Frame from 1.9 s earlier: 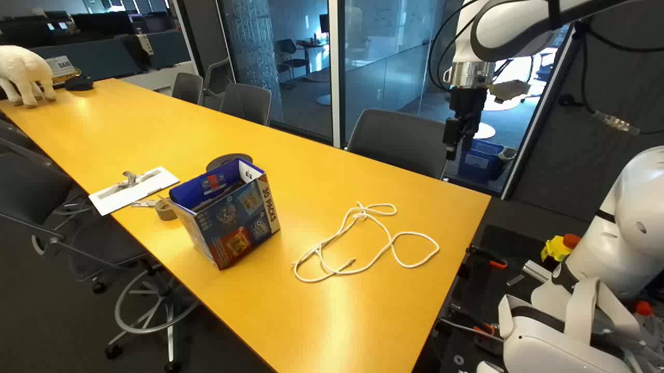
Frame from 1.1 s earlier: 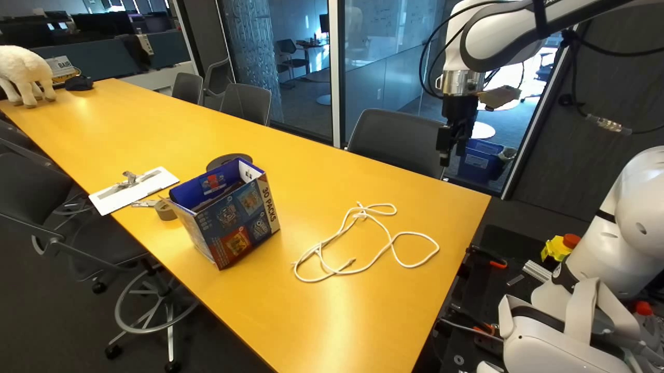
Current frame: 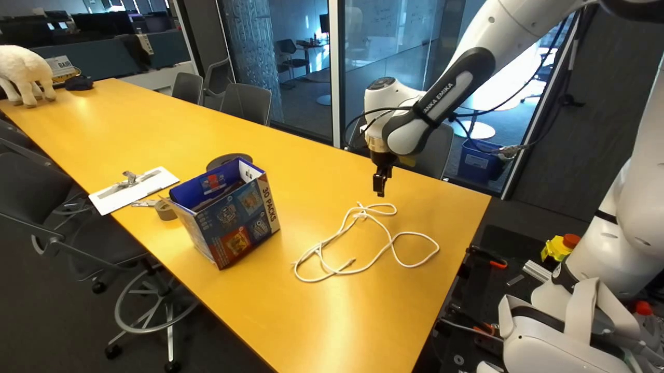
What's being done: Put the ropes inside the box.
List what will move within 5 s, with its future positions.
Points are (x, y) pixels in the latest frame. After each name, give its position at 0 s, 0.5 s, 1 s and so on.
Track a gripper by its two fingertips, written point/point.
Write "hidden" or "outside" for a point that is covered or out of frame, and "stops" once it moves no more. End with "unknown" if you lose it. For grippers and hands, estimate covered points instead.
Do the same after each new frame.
gripper: (388, 177)/(382, 195) (376, 190)/(371, 207) (371, 196)/(368, 213) (369, 203)/(365, 219) (364, 204)/(360, 220) (363, 203)/(359, 219) (364, 203)/(359, 219) (365, 203)/(359, 218) (366, 203)/(359, 218) (363, 205)/(359, 215) (359, 209)/(359, 211)

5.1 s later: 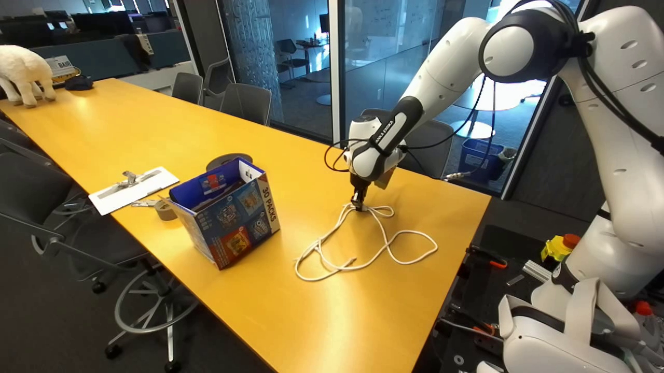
white rope: (362, 241) (360, 241) (344, 229) (323, 215) (302, 202) (276, 202) (263, 202) (259, 210) (260, 216) (261, 221) (263, 225)
gripper: (359, 210)/(359, 211) (359, 208)/(358, 209) (345, 188)/(344, 189) (318, 159)/(318, 160) (279, 138)/(277, 138) (237, 122)/(235, 121) (214, 122)/(212, 121) (219, 151)/(218, 150) (218, 160)/(216, 160) (230, 190)/(228, 190) (244, 207)/(242, 207)

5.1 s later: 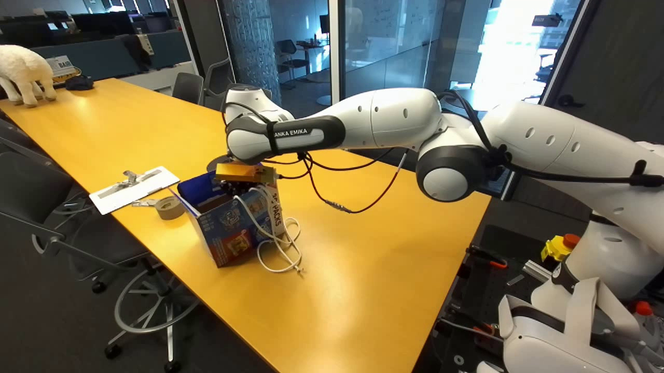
gripper: (245, 208)/(243, 208) (252, 204)/(236, 205) (249, 176)/(218, 177) (237, 157)/(203, 161) (249, 174)/(217, 187) (271, 194)/(250, 213) (293, 206)/(283, 227) (282, 216)/(271, 237) (283, 222)/(272, 243) (277, 218)/(262, 238) (274, 216)/(258, 235)

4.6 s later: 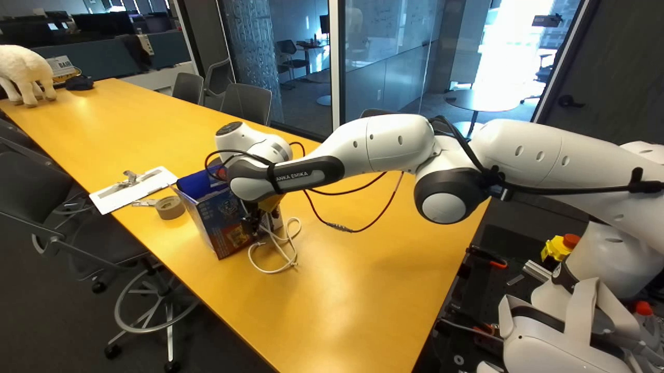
white rope: (264, 227) (263, 226) (262, 225) (261, 225) (261, 224) (258, 222) (253, 219) (245, 210) (239, 186) (234, 158) (229, 130)
blue cardboard box: (228, 207) (228, 206) (228, 206) (228, 205) (227, 205) (225, 204) (221, 201) (217, 197) stops
gripper: (276, 218)/(260, 237) (275, 216)/(258, 235) (275, 216)/(259, 234) (272, 222)/(264, 232) (269, 227)/(268, 228) (268, 226)/(267, 227) (258, 215)/(257, 216) (251, 191)/(250, 191) (241, 149)/(240, 150) (227, 91)/(226, 90) (209, 30)/(207, 29)

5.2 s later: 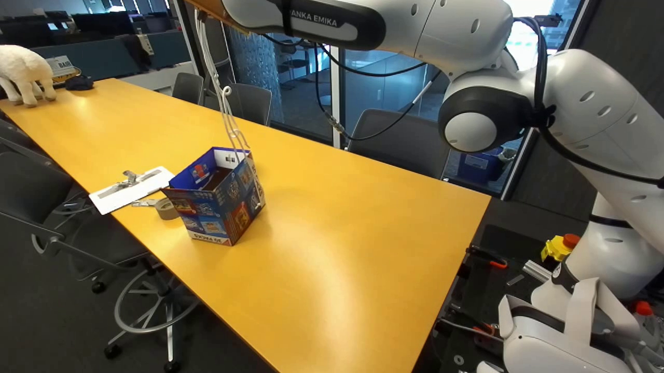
white rope: (227, 118) (224, 127) (223, 150) (228, 173) (232, 183) (234, 190) (237, 197) stops
gripper: (203, 16)/(201, 16) (196, 20)/(194, 19) (191, 56)/(190, 56) (198, 109)/(196, 108) (212, 136)/(210, 135) (221, 154)/(217, 152) (235, 161)/(214, 155) (249, 159)/(220, 154) (267, 153)/(238, 155) (292, 168)/(266, 174) (303, 194)/(279, 202)

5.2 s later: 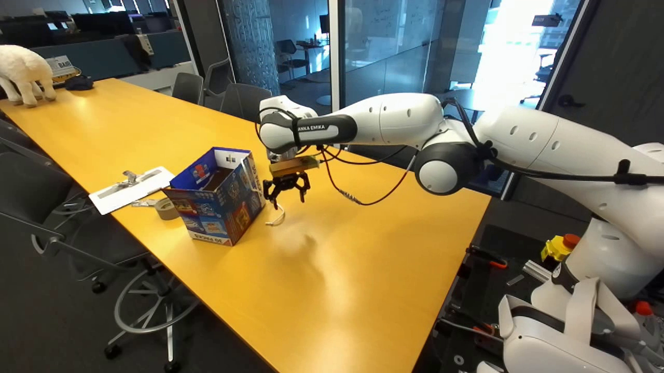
white rope: (238, 198) (238, 198) (238, 198) (238, 198) (238, 198) (238, 198) (238, 198) (239, 198) (238, 195) (233, 187) (226, 176)
gripper: (302, 202)/(278, 209) (296, 213)/(272, 218) (293, 215)/(269, 220) (296, 212)/(272, 215) (299, 210)/(276, 212) (301, 210)/(278, 212) (297, 212)/(285, 214) (291, 214)/(290, 214) (289, 205)/(288, 205) (270, 168)/(269, 168) (230, 123)/(229, 123)

